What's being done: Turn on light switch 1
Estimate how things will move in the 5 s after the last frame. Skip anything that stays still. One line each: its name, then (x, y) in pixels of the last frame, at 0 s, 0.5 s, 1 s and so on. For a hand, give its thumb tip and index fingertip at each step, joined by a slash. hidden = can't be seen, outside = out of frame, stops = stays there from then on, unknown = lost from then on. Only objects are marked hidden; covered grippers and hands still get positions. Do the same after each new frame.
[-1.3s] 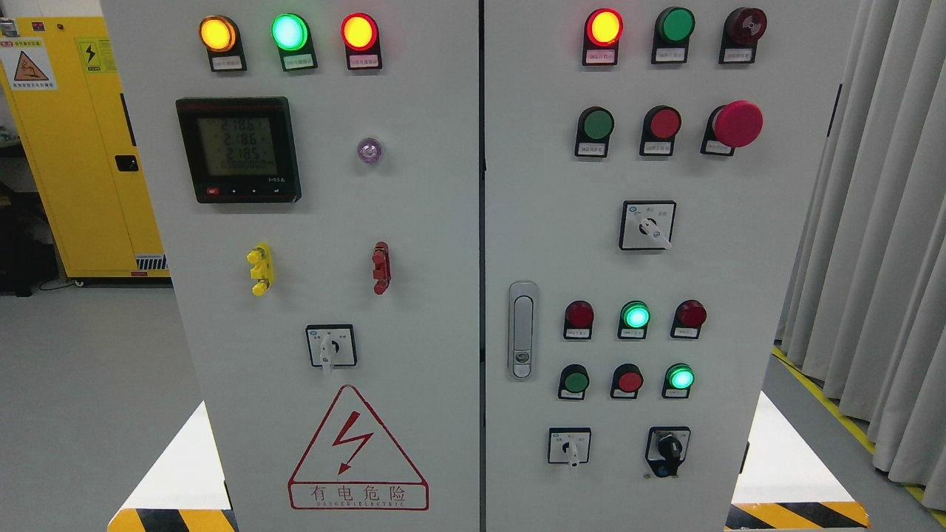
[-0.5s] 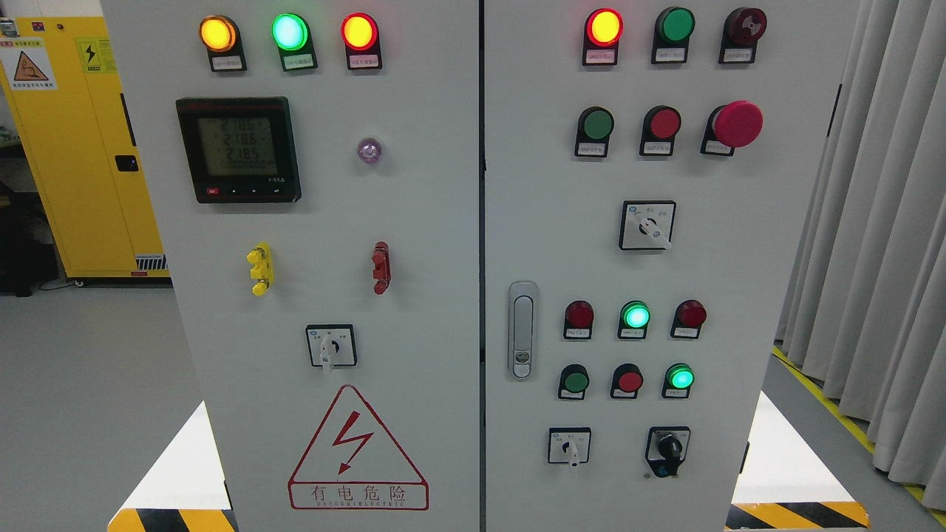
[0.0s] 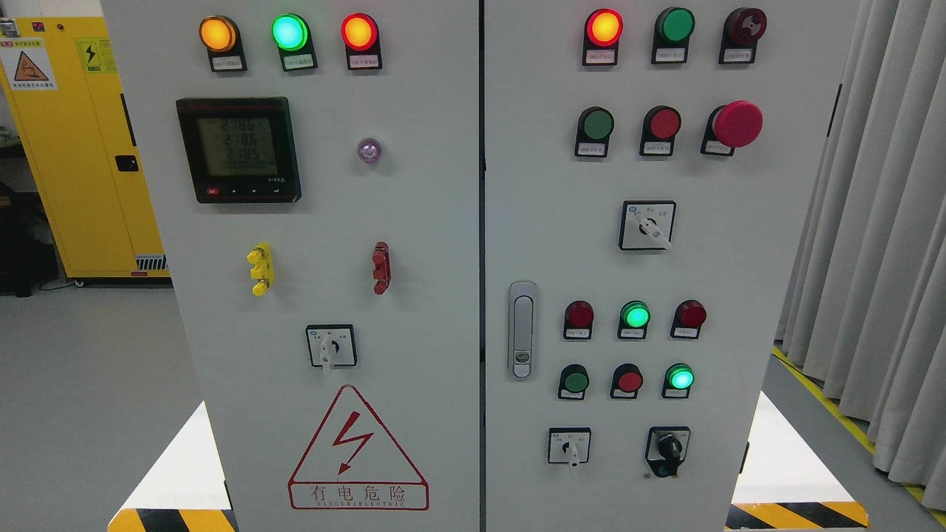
grey robot hand: outside outside outside outside outside outside (323, 486)/(304, 492) (333, 444)/(311, 453) (337, 416)/(316, 425) (338, 398)/(319, 408) (340, 379)/(319, 389)

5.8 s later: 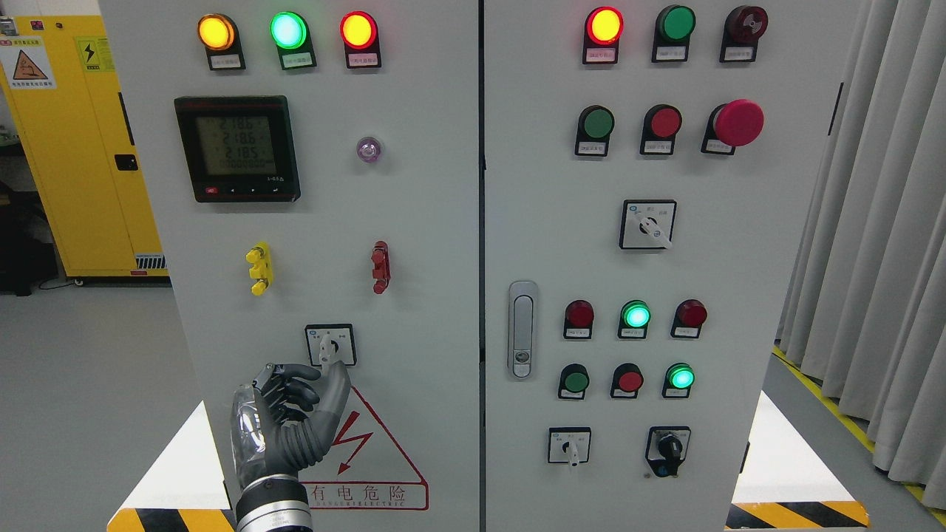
grey robot hand: (338, 364)/(318, 374) (340, 356)/(319, 368) (341, 353)/(319, 365) (337, 350)/(318, 364) stops

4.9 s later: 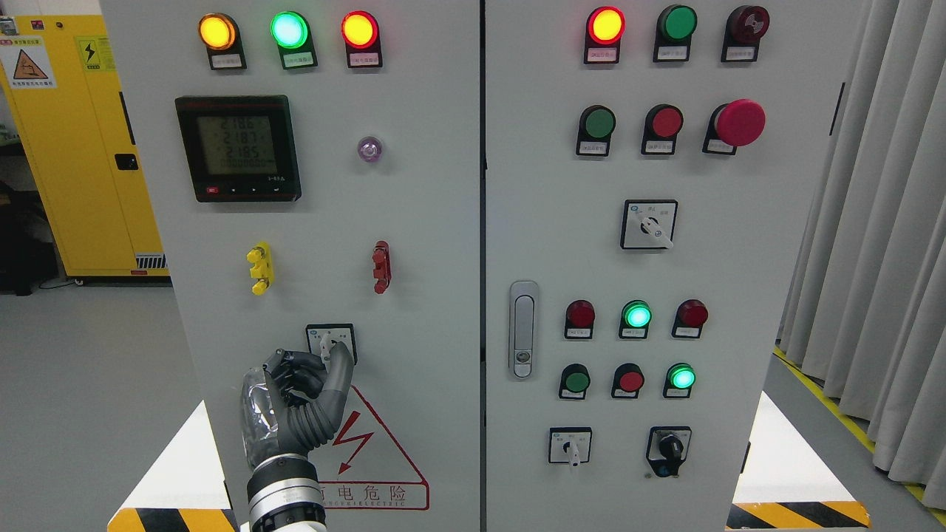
grey robot hand: (338, 344)/(321, 361) (337, 344)/(321, 361) (334, 343)/(319, 361) (330, 343)/(316, 362) (328, 343)/(315, 362) (332, 342)/(317, 362) (337, 342)/(320, 364) (335, 357)/(318, 381) (327, 395)/(308, 420) outside outside

